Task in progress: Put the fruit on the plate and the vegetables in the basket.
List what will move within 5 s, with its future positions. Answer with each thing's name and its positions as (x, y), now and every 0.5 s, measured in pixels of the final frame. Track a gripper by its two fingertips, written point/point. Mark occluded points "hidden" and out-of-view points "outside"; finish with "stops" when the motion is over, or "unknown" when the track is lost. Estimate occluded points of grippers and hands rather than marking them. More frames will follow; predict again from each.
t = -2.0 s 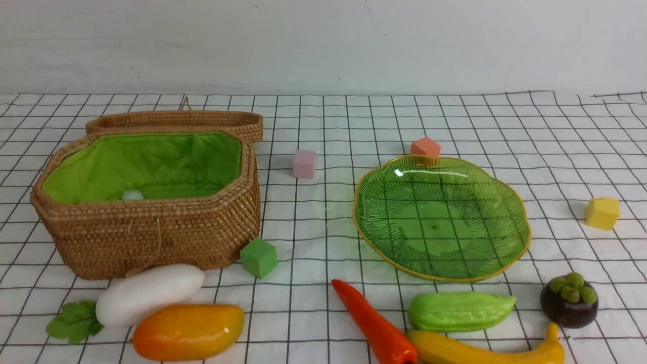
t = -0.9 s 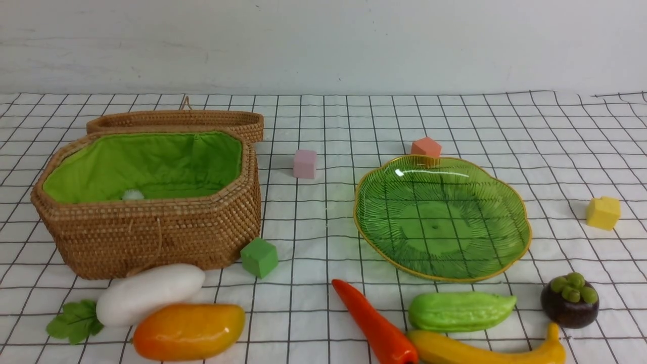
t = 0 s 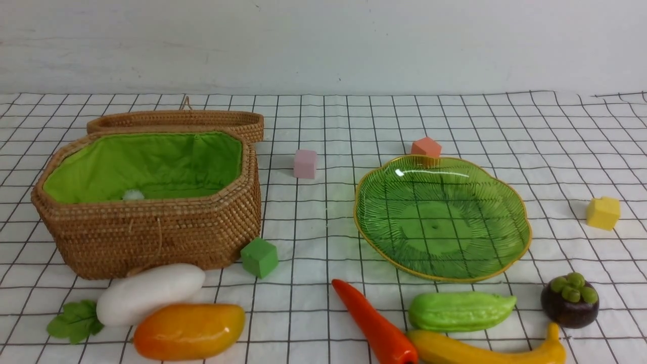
orange mango: (188, 332) (188, 332) (188, 332) (186, 338) (180, 357) (250, 306) (402, 210) (424, 221) (453, 216) (442, 210) (444, 211)
robot's left gripper: outside (56, 254)/(89, 254) (181, 290)/(211, 344) (205, 309)/(225, 360) (210, 335)/outside (275, 275)/(302, 305) (427, 179)/(462, 195) (398, 168)/(446, 187) (175, 136)/(215, 156) (125, 274)/(153, 301) (118, 280)/(145, 305)

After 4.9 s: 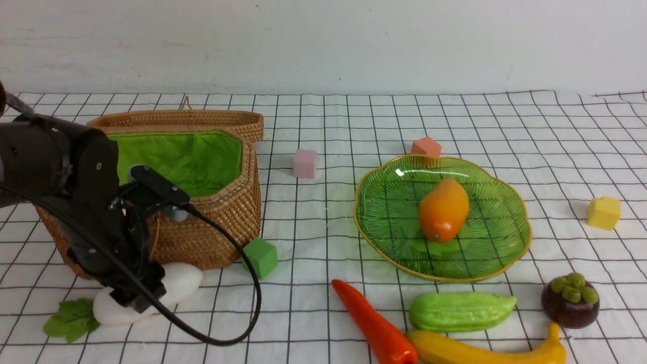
white radish with leaves: (136, 297) (139, 296) (139, 296) (146, 303) (154, 311) (161, 313) (146, 254) (109, 131) (101, 162) hidden (100, 169)
red-orange carrot: (379, 329) (379, 329) (379, 329) (378, 329) (377, 330) (369, 334) (364, 336) stops
robot's left gripper: (117, 279)/(144, 305) (124, 289)/(151, 314) (128, 292)/(151, 317) (129, 292)/(156, 314) (125, 286)/(166, 314) (136, 305)/(174, 326) (140, 273)/(170, 292) (88, 110)/(132, 121) (70, 151)/(131, 153) (242, 207)/(295, 222) (338, 342)/(387, 333)

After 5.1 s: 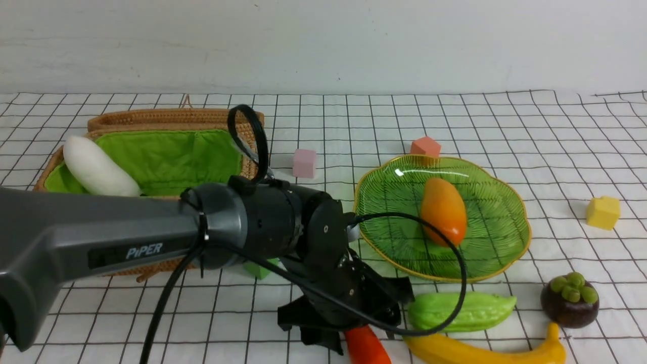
red-orange carrot: (362, 338) (336, 324) (118, 85) (164, 195) stops
robot's left gripper: (341, 349)/(389, 339) (324, 315)/(355, 316) (93, 71)/(126, 56) (114, 129)/(160, 95) (243, 190)/(280, 208) outside outside (6, 363)/(6, 363) outside outside outside

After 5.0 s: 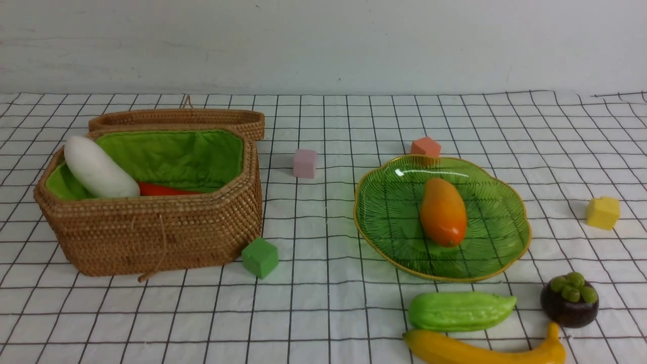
orange mango: (445, 212) (445, 212) (445, 212) (445, 212) (445, 212) (445, 212) (434, 206) (420, 197) (431, 208) stops
dark purple mangosteen: (570, 301) (570, 301) (570, 301) (570, 301) (541, 259) (512, 216) (487, 213) (463, 219) (468, 244) (465, 247) (462, 248)
yellow banana: (487, 353) (487, 353) (487, 353) (487, 353) (487, 353) (487, 353) (487, 353) (487, 353) (490, 359) (430, 241) (403, 189)
robot's right gripper: outside outside outside (604, 240)/outside (543, 300)/(595, 307) (497, 195)/(541, 201) (476, 207)/(524, 211) (516, 359)/(523, 321) outside (420, 263)/(431, 243) (377, 170)/(396, 182)

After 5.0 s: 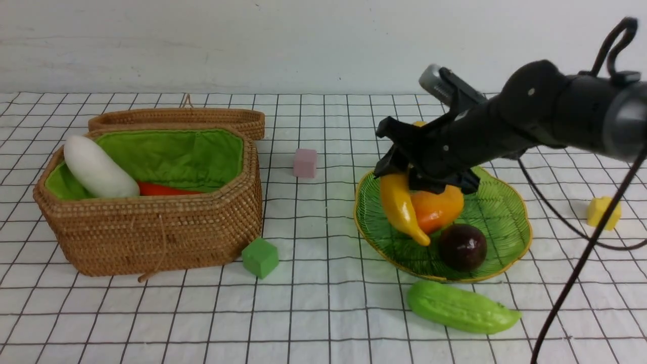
yellow banana: (403, 189) (406, 219) stops
green cucumber: (462, 307) (462, 307) (462, 307) (460, 311) (305, 175) (171, 133) (147, 141) (150, 161) (153, 181) stops
robot's right gripper: (377, 170)/(396, 182) (384, 152)/(425, 169) (473, 300)/(494, 270) (458, 338)/(474, 315) (314, 211)/(326, 186) (137, 142)/(169, 126) (143, 129)/(184, 101) outside outside outside outside

